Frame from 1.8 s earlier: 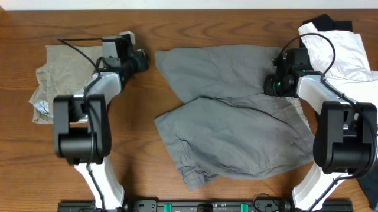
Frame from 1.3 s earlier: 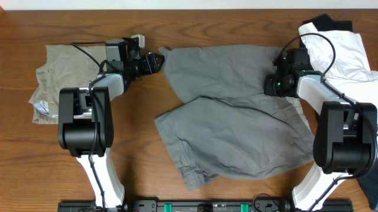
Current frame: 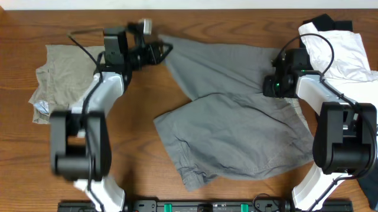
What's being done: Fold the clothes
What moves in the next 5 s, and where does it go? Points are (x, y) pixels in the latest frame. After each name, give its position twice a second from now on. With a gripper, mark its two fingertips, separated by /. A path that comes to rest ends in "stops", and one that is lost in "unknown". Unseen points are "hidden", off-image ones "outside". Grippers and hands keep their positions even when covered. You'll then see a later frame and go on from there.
robot's left gripper: (171, 43)/(172, 43) (154, 54)/(161, 54) (134, 57)/(142, 56) (150, 81)/(161, 79) (160, 85)/(167, 84) (147, 89)/(147, 89) (142, 92)/(144, 91) (131, 58)/(138, 56) (164, 68)/(170, 67) (159, 63)/(171, 62) (142, 65)/(157, 63)

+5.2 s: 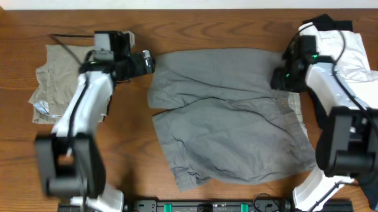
grey shorts: (230, 116) (231, 116) (231, 116) (231, 116) (232, 112) (228, 100) (225, 92) stops
robot's left gripper: (131, 66)/(155, 61) (132, 118)/(159, 112) (147, 133)/(172, 129) (162, 134)/(181, 132) (173, 128)/(190, 124) (163, 108)/(180, 104) (146, 118)/(166, 111) (152, 140)/(173, 133) (164, 157)/(184, 147) (167, 159)/(183, 144) (174, 165)/(187, 147)
robot's right gripper: (272, 82)/(287, 85) (292, 92)/(320, 102) (280, 115)/(304, 126) (266, 132)/(277, 137) (262, 119)/(272, 122) (256, 99)/(267, 102) (256, 99)/(275, 104) (280, 103)/(304, 111) stops

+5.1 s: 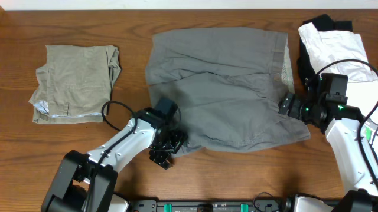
grey shorts: (223, 90) (223, 90) (221, 92) (219, 91) (218, 92) (217, 92) (224, 96) (224, 102) (224, 97) (224, 92) (227, 89)
robot's left gripper: (173, 165)/(186, 146) (174, 154)/(181, 143) (172, 152)/(172, 152) (167, 145)/(167, 145) (165, 149)/(165, 148) (164, 147)/(164, 147) (154, 134)/(155, 133) (146, 130)/(147, 130) (143, 103)/(144, 103) (156, 69)/(157, 69) (163, 51)/(164, 51)
robot's right gripper: (280, 103)/(305, 112) (280, 103)/(305, 112) (285, 117)/(311, 130) (282, 133)/(305, 151) (287, 136)/(294, 142) (289, 142)/(289, 142) (304, 137)/(304, 137) (307, 149)/(307, 149) (311, 125)/(311, 125) (304, 104)/(304, 104) (301, 86)/(301, 86)

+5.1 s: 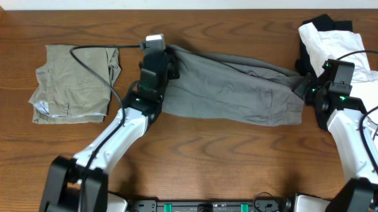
grey shorts: (227, 89) (226, 88) (224, 87) (224, 87) (225, 87) (226, 89) (227, 90) (223, 101) stops
robot's left gripper: (164, 49)/(165, 49) (147, 52)/(161, 51) (143, 60)/(159, 59) (157, 77)/(163, 77) (166, 86)/(171, 86) (165, 93)/(173, 93) (160, 102)/(174, 102) (160, 110)/(170, 110) (169, 67)/(175, 67) (176, 64)/(178, 64) (166, 66)/(168, 66)
robot's right gripper: (301, 85)/(301, 85) (300, 81)/(303, 84) (305, 75)/(310, 80) (287, 79)/(290, 81) (265, 85)/(269, 86) (263, 74)/(270, 77) (260, 85)/(268, 88) (258, 96)/(267, 99) stops

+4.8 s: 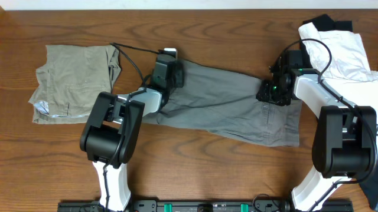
grey shorts: (222, 101) (220, 101) (226, 102) (229, 102) (231, 102) (231, 102) (228, 101) (225, 100) stops
robot's left gripper: (173, 68)/(174, 68) (144, 67)/(147, 66) (156, 71)/(162, 72) (175, 80)/(184, 82) (185, 96)/(194, 99) (183, 100)/(191, 103) (166, 92)/(175, 93) (165, 91)/(174, 91) (165, 91)/(174, 92) stops
robot's right gripper: (257, 98)/(267, 100) (255, 97)/(267, 100) (274, 93)/(289, 99) (291, 114)/(305, 123) (292, 118)/(308, 130) (290, 116)/(307, 128) (285, 116)/(297, 124) (277, 116)/(287, 124) (276, 116)/(283, 121) (270, 115)/(277, 119) (273, 119)/(273, 119)

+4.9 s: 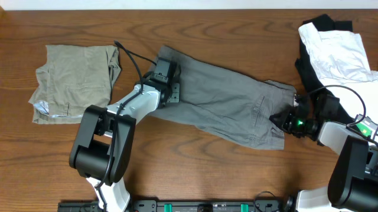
grey shorts: (220, 100) (236, 102) (255, 91) (258, 88) (260, 85) (256, 85) (248, 83) (241, 80) (239, 80) (234, 81) (227, 81)
robot's left gripper: (165, 92)/(174, 93) (178, 96)/(188, 98) (171, 84)/(182, 86) (178, 86)/(189, 88) (216, 100)/(224, 104) (234, 108)/(242, 113) (234, 112)/(241, 116) (236, 111)/(243, 115) (205, 89)/(214, 92) (162, 79)/(170, 79) (167, 91)/(175, 91)
robot's right gripper: (271, 118)/(271, 118) (297, 108)/(297, 108) (312, 82)/(312, 82) (307, 74)/(307, 74) (307, 75)/(307, 75) (306, 75)/(306, 75) (289, 65)/(289, 65) (274, 60)/(274, 60) (274, 61)/(274, 61) (276, 64)/(276, 64) (260, 62)/(260, 62)

